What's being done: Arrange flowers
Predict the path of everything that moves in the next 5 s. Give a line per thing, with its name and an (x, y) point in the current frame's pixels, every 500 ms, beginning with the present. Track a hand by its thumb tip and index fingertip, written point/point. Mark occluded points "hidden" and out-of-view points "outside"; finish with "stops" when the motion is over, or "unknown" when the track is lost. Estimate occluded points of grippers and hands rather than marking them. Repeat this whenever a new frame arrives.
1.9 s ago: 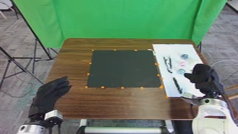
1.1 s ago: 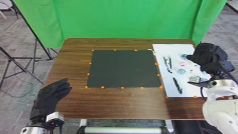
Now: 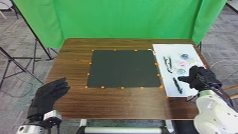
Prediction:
dark green leafy sprig: (177, 85) (177, 85) (177, 85) (177, 85) (177, 86) (178, 86) (178, 80) (178, 71) hidden hidden hidden
left hand: (67, 91)/(70, 87) (68, 91)/(71, 87) (68, 91)/(71, 87) (68, 91)/(71, 87) (68, 90)/(71, 87) (66, 90)/(70, 86) (62, 90)/(66, 86) (59, 90)/(63, 86) (57, 89)/(60, 85) (60, 87)/(64, 83) (65, 83)/(69, 79)
right hand: (178, 78)/(190, 70) (176, 86)/(188, 77) (174, 90)/(184, 82) (173, 90)/(180, 82) (172, 90)/(178, 83) (174, 91)/(177, 84) (174, 85)/(177, 78) (160, 74)/(162, 66) (129, 69)/(130, 60) (111, 71)/(112, 62) (106, 78)/(107, 70)

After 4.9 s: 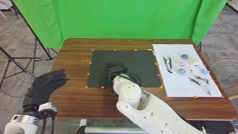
left hand: (65, 83)/(69, 79) (65, 82)/(69, 78) (66, 81)/(69, 77) (65, 81)/(68, 78) (58, 89)/(62, 85) (55, 92)/(59, 87) (57, 92)/(61, 87) (58, 92)/(62, 87) stops
right hand: (106, 77)/(107, 69) (105, 80)/(106, 72) (104, 82)/(104, 74) (103, 82)/(102, 72) (114, 65)/(113, 52) (163, 52)/(174, 42) (199, 70)/(212, 61) (199, 84)/(211, 76) (202, 88)/(213, 80) (201, 88)/(210, 82) (203, 87)/(210, 81)

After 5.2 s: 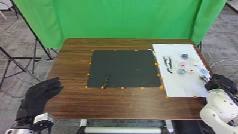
branching light green sprig: (206, 82) (194, 68) (152, 59) (123, 66) (119, 77) stops
left hand: (60, 91)/(64, 87) (59, 91)/(62, 87) (59, 92)/(62, 88) (61, 89)/(65, 85) (63, 87)/(66, 83) (62, 86)/(65, 83) (62, 87)/(66, 83) (62, 88)/(66, 84) (63, 88)/(66, 84) stops
right hand: (205, 86)/(210, 80) (197, 71)/(202, 65) (155, 62)/(158, 55) (126, 67)/(129, 60) (120, 79)/(122, 72) (119, 79)/(120, 72) (119, 79)/(120, 70) (119, 78)/(120, 69) (125, 75)/(127, 65) (141, 68)/(145, 59) (156, 61)/(163, 53)

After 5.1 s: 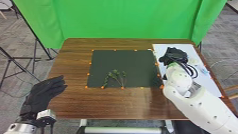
forked dark green sprig: hidden (168, 64) (168, 64) (168, 64) (168, 64) (168, 63) (167, 52) (158, 44) (148, 60) (140, 74) (140, 76)
right hand: (159, 60)/(166, 52) (164, 65)/(171, 57) (163, 67)/(169, 60) (163, 67)/(168, 61) (164, 66)/(167, 60) (164, 64)/(167, 58) (162, 55)/(165, 48) (154, 50)/(158, 41) (143, 67)/(147, 58) (140, 76)/(142, 68) (139, 79)/(141, 71)

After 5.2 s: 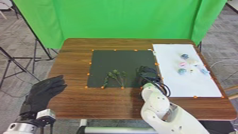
right hand: (139, 80)/(140, 71) (136, 79)/(140, 70) (143, 70)/(148, 61) (160, 62)/(166, 54) (174, 70)/(179, 61) (178, 74)/(183, 65) (176, 74)/(181, 66) (175, 74)/(180, 66) (172, 72)/(177, 64) (170, 70)/(173, 62) (161, 62)/(163, 53)

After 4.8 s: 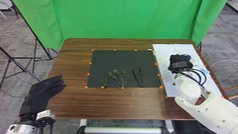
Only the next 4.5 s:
left hand: (62, 89)/(66, 85) (59, 90)/(63, 86) (57, 90)/(61, 86) (58, 88)/(61, 84) (60, 84)/(64, 80) (62, 82)/(65, 78) (62, 81)/(66, 77) (62, 82)/(66, 78) (59, 85)/(63, 81) (56, 91)/(59, 87)
right hand: (169, 68)/(171, 61) (143, 54)/(144, 44) (109, 54)/(107, 44) (89, 66)/(86, 56) (94, 73)/(92, 64) (95, 76)/(93, 67) (95, 77)/(93, 68) (94, 77)/(93, 67) (94, 74)/(92, 63) (105, 65)/(103, 53)

